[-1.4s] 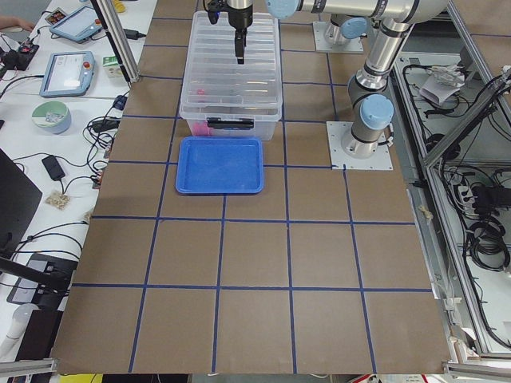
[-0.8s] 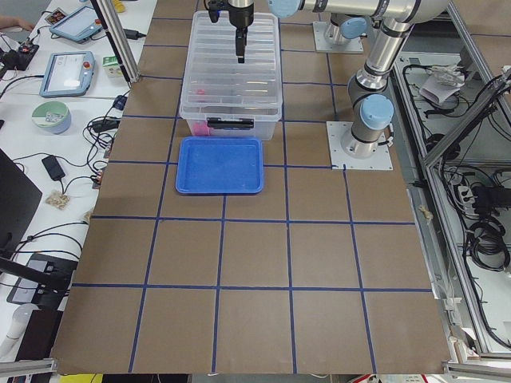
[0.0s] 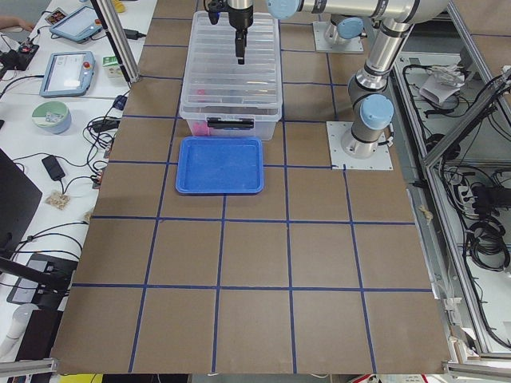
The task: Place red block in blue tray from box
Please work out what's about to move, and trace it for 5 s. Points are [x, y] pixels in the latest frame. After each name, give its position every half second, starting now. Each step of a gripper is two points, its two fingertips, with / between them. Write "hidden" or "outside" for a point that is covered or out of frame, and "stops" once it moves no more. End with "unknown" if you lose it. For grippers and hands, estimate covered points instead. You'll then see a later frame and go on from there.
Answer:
clear ribbed box lid: [232, 61] [233, 52] [234, 43] [234, 36] [234, 31] stops
robot gripper: [241, 64]/[241, 59] [241, 64]/[241, 60] [241, 65]/[241, 60] [240, 66]/[240, 61] [239, 68]/[239, 63] [238, 73]/[238, 68] [240, 86]/[240, 81] [242, 100]/[242, 94] [242, 109]/[242, 103] [240, 113]/[240, 106] [239, 116]/[239, 109]

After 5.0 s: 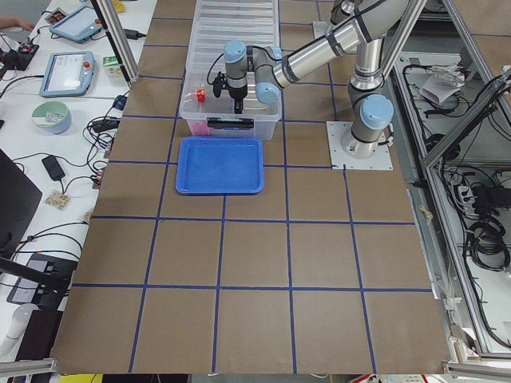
red block: hidden hidden hidden hidden hidden [230, 98] [223, 131] [221, 150] [221, 157] [222, 164] [222, 164]
clear ribbed box lid: [235, 27] [235, 27] [235, 27] [235, 27] [235, 27] [235, 27] [235, 27] [235, 31] [234, 39] [234, 47] [233, 54]
robot gripper: [239, 117]/[239, 109] [240, 119]/[240, 112] [241, 121]/[241, 116] [238, 116]/[238, 111] [233, 104]/[233, 99] [226, 103]/[226, 98] [218, 137]/[218, 131] [214, 152]/[214, 145] [213, 152]/[213, 145] [214, 150]/[214, 142] [220, 115]/[220, 108]

